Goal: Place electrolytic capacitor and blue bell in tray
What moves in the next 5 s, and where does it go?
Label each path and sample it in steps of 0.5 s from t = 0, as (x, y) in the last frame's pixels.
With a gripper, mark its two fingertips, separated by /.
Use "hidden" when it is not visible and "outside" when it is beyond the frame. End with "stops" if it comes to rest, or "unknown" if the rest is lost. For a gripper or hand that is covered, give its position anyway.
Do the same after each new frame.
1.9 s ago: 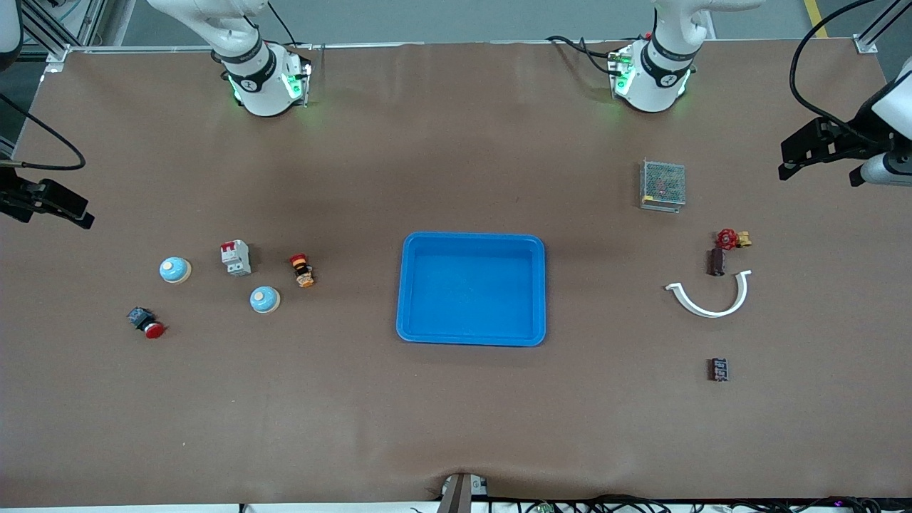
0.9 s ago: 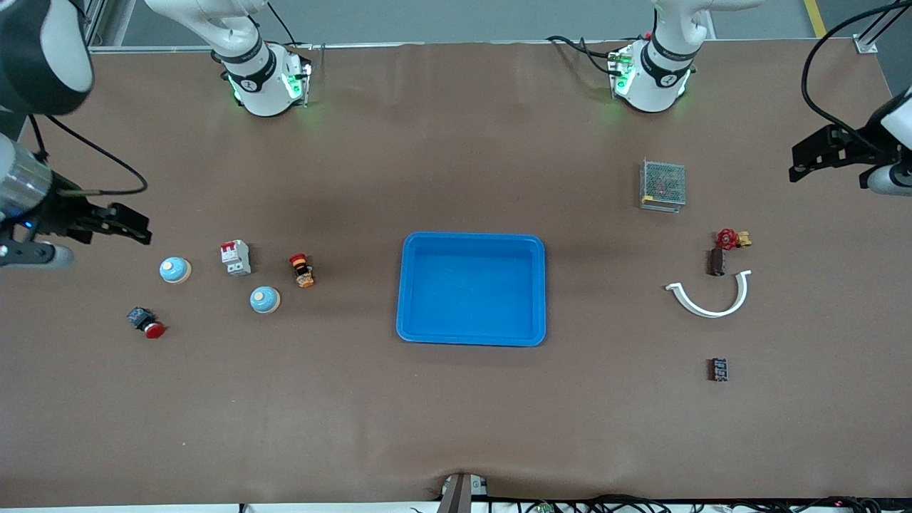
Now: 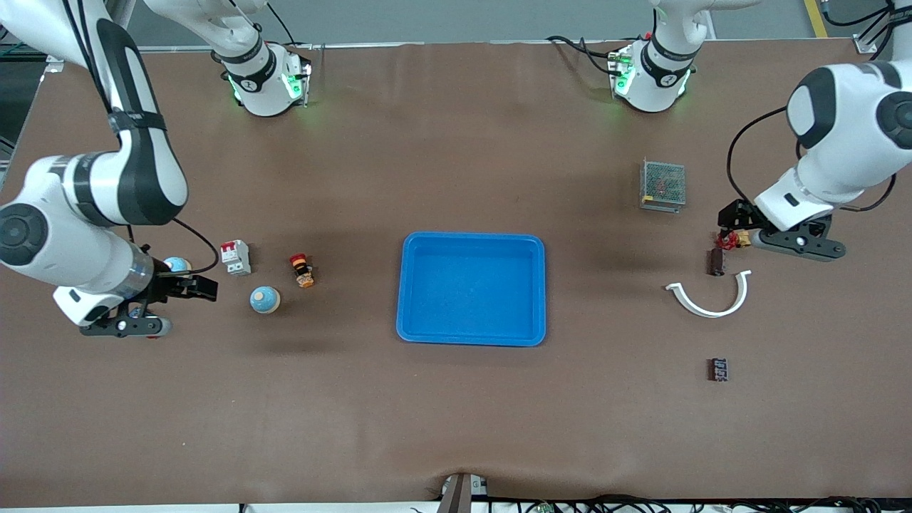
blue bell: (264, 299) (264, 299) (264, 299) (264, 299) (264, 299) (264, 299) (264, 299) (263, 300) (266, 300) (279, 298) (308, 292)
dark brown electrolytic capacitor: (717, 262) (717, 262) (717, 262) (717, 262) (717, 262) (717, 262) (717, 265) (671, 256) (607, 248) (546, 258) (509, 267)
robot's left gripper: (724, 235)/(770, 245) (716, 260)/(757, 269) (707, 267)/(746, 273) (706, 265)/(744, 271) (702, 264)/(739, 269) (701, 263)/(725, 265) (707, 269)/(721, 269) (696, 255)/(708, 246) (595, 248)/(602, 234) (517, 256)/(521, 242) (506, 277)/(507, 263)
robot's right gripper: (168, 298)/(213, 297) (190, 301)/(232, 297) (210, 306)/(249, 303) (231, 305)/(269, 302) (236, 302)/(272, 298) (241, 302)/(276, 298) (243, 304)/(278, 300) (247, 304)/(276, 301) (250, 305)/(275, 302) (248, 304)/(274, 303) (303, 291)/(330, 295)

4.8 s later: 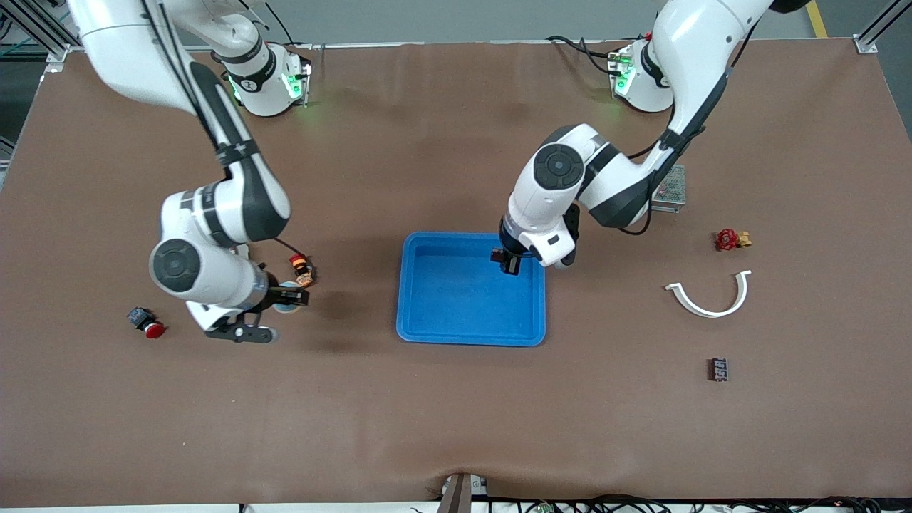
blue bell: (286, 296) (341, 284) (395, 272) (429, 265) (438, 265) stops
dark brown electrolytic capacitor: (509, 264) (508, 272) (508, 281) stops
robot's left gripper: (504, 266)/(506, 253) (505, 284)/(506, 271) (506, 289)/(507, 276) (507, 290)/(507, 277) (512, 309)/(516, 276) (578, 331)/(591, 291) (664, 338)/(698, 311) (688, 343)/(735, 342) (690, 351)/(733, 357) (694, 357)/(736, 365) (704, 364)/(745, 373)
robot's right gripper: (276, 298)/(303, 301) (342, 277)/(368, 284) (394, 258)/(419, 268) (421, 260)/(444, 270) (430, 260)/(452, 269) (434, 263)/(456, 273) (432, 260)/(460, 272) (430, 252)/(464, 265) (374, 233)/(416, 244) (273, 249)/(321, 251) (180, 259)/(229, 253)

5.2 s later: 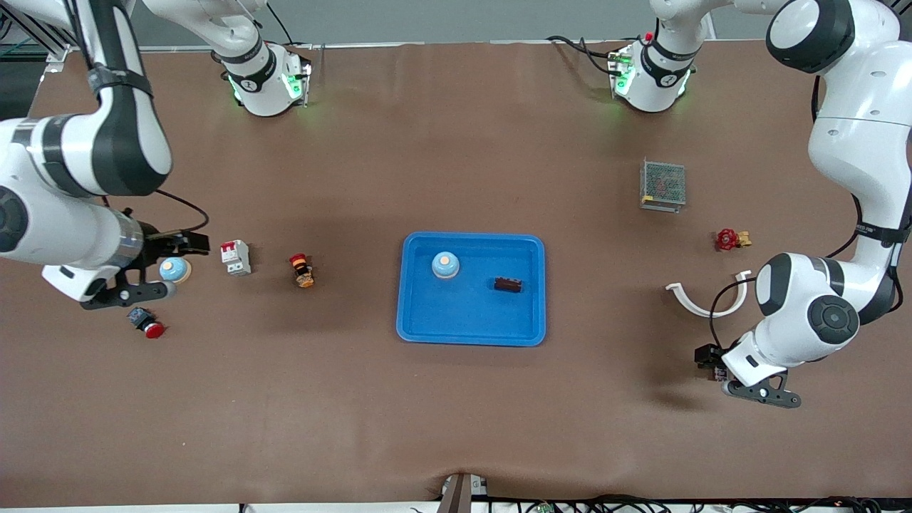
black electrolytic capacitor: (720, 369) (720, 369) (720, 369) (726, 355) (668, 325) (553, 307) (525, 315) (511, 315) stops
robot's left gripper: (702, 365)/(744, 373) (703, 367)/(740, 372) (710, 372)/(724, 372) (717, 360)/(728, 353) (657, 318)/(662, 303) (546, 304)/(548, 289) (519, 315)/(520, 302) (506, 315)/(507, 302) (504, 317)/(505, 305) (502, 322)/(504, 302) (526, 329)/(532, 290)
robot's right gripper: (158, 258)/(206, 250) (120, 246)/(165, 237) (103, 256)/(145, 247) (117, 259)/(158, 251) (130, 265)/(169, 256) (138, 268)/(175, 258) (150, 271)/(185, 261) (155, 272)/(190, 262) (156, 272)/(191, 263) (163, 272)/(188, 265) (164, 278)/(189, 271)

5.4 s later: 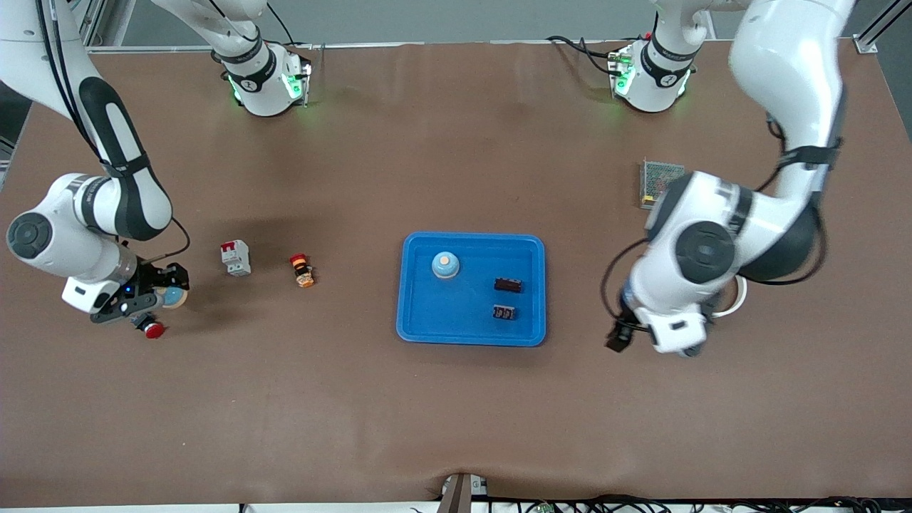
blue bell: (171, 294) (245, 292) (318, 290) (385, 289) (411, 295) (430, 298) stops
robot's left gripper: (610, 337)/(628, 296) (711, 338)/(750, 315) (731, 342)/(778, 338) (724, 346)/(773, 347) (687, 345)/(737, 348) (721, 300)/(777, 301) (773, 206)/(840, 209) (795, 201)/(860, 206) (789, 202)/(854, 208) stops
robot's right gripper: (159, 294)/(185, 286) (201, 309)/(230, 306) (299, 288)/(326, 296) (379, 280)/(404, 291) (405, 287)/(428, 298) (424, 290)/(447, 300) (425, 293)/(448, 303) (428, 293)/(451, 302) (422, 293)/(456, 306) (412, 274)/(450, 288) (362, 210)/(410, 221)

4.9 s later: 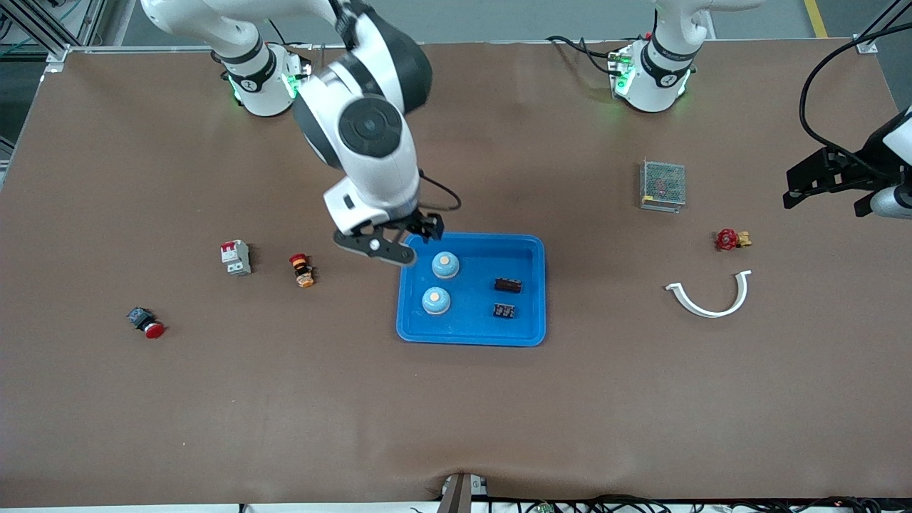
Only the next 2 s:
robot's right gripper: (380, 225)/(426, 237) (288, 172)/(342, 179) (182, 173)/(238, 173) (96, 193)/(151, 191) (61, 199)/(116, 199)

